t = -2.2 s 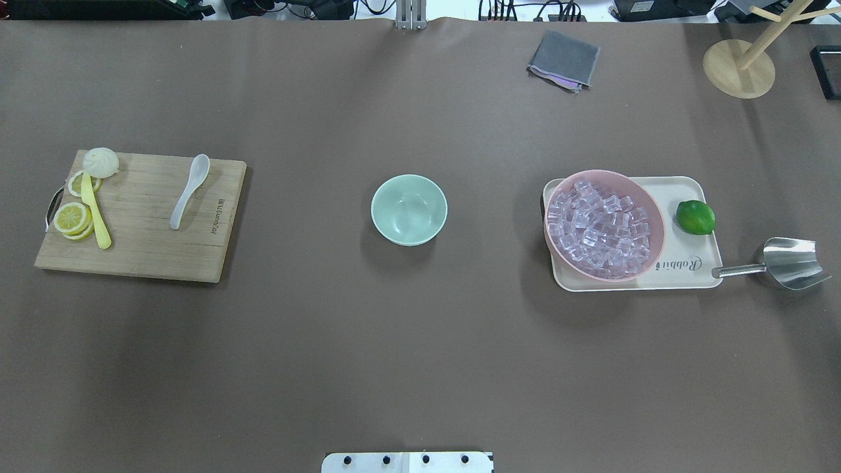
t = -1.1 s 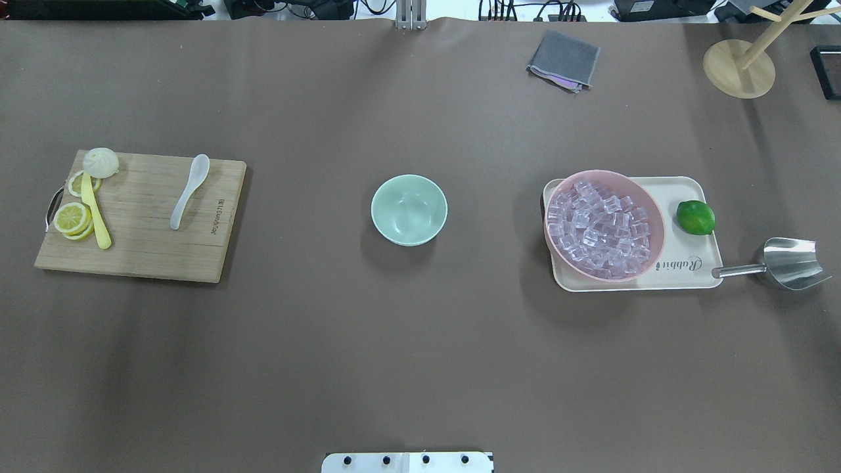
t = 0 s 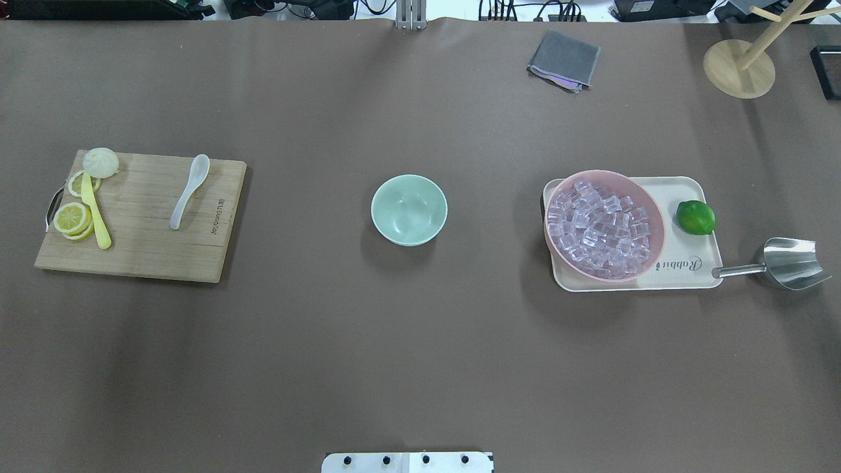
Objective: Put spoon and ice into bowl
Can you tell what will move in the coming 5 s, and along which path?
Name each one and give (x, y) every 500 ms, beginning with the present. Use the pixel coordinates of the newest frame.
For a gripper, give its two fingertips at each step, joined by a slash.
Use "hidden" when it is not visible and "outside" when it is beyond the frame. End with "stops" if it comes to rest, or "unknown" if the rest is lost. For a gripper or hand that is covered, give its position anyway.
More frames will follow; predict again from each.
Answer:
white ceramic spoon: (191, 188) (191, 188) (191, 188) (191, 188) (191, 188) (191, 188) (191, 188) (191, 188) (190, 189) (192, 183) (205, 170)
robot's left gripper: outside outside outside outside (15, 103)/(62, 120) (93, 133)/(138, 146) (152, 174)/(194, 187) (170, 190)/(200, 200) (181, 194)/(197, 200) (187, 194)/(194, 196) (207, 171)/(215, 172)
robot's right gripper: outside outside outside outside outside (816, 124)/outside (746, 129)/(794, 127) (728, 130)/(776, 129) (726, 129)/(773, 128) (719, 130)/(768, 130) (668, 147)/(717, 148)

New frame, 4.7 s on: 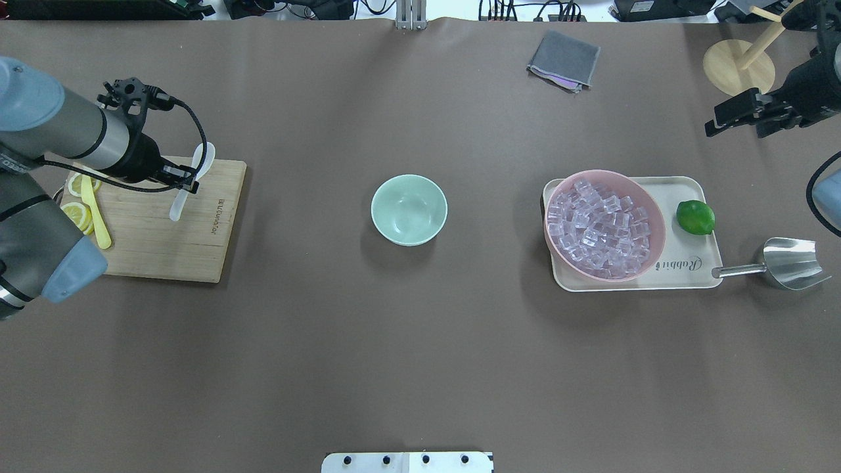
white ceramic spoon: (193, 179) (214, 164) (230, 153) (237, 148) (242, 145) (243, 145) (242, 146) (241, 146) (242, 146) (281, 150) (356, 191)
clear ice cube: (590, 238) (590, 238) (590, 238) (590, 238) (590, 238) (590, 238) (590, 238) (590, 238) (590, 234) (582, 206) (546, 175)
robot's left gripper: (189, 186)/(197, 188) (217, 165)/(226, 166) (225, 161)/(234, 162) (233, 157)/(241, 158) (237, 154)/(246, 155) (239, 154)/(247, 155) (238, 155)/(246, 156) (237, 155)/(245, 156) (237, 154)/(246, 156) (268, 155)/(277, 156) (357, 198)/(365, 198)
robot's right gripper: (707, 132)/(755, 132) (633, 163)/(683, 165) (592, 200)/(642, 200) (578, 218)/(619, 219) (574, 223)/(609, 225) (577, 225)/(609, 226) (577, 229)/(606, 230) (577, 233)/(603, 234) (584, 229)/(596, 230) (580, 202)/(593, 203) (538, 168)/(552, 170)

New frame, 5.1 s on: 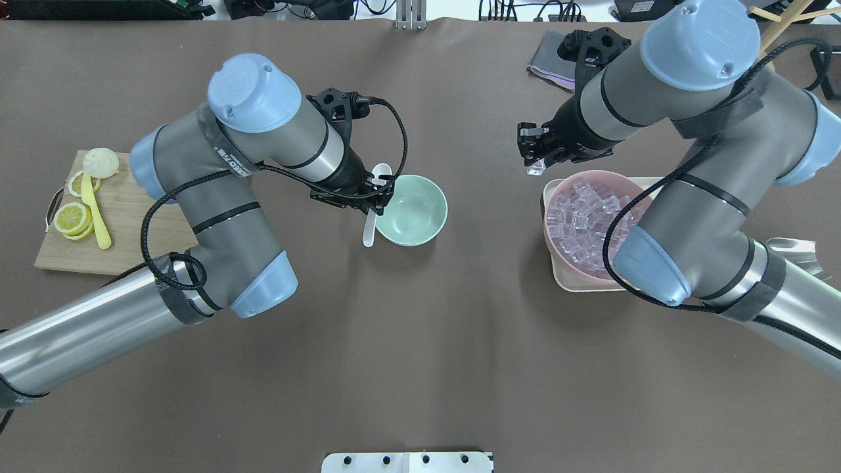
white ceramic spoon: (376, 202) (390, 212) (403, 221) (409, 226) stops
clear ice cube: (536, 167) (487, 179) (438, 191) hidden hidden (401, 201) stops
robot's left gripper: (371, 210)/(380, 210) (391, 226)/(412, 225) (329, 159)/(377, 160) (245, 132)/(292, 140) (232, 133)/(279, 142) (201, 121)/(248, 128) (49, 77)/(101, 89) outside outside outside outside
robot's right gripper: (528, 161)/(542, 162) (502, 155)/(516, 156) (454, 183)/(468, 183) (410, 195)/(423, 195) (390, 194)/(428, 195) (448, 173)/(504, 175) (611, 162)/(669, 153) (791, 184)/outside outside outside outside

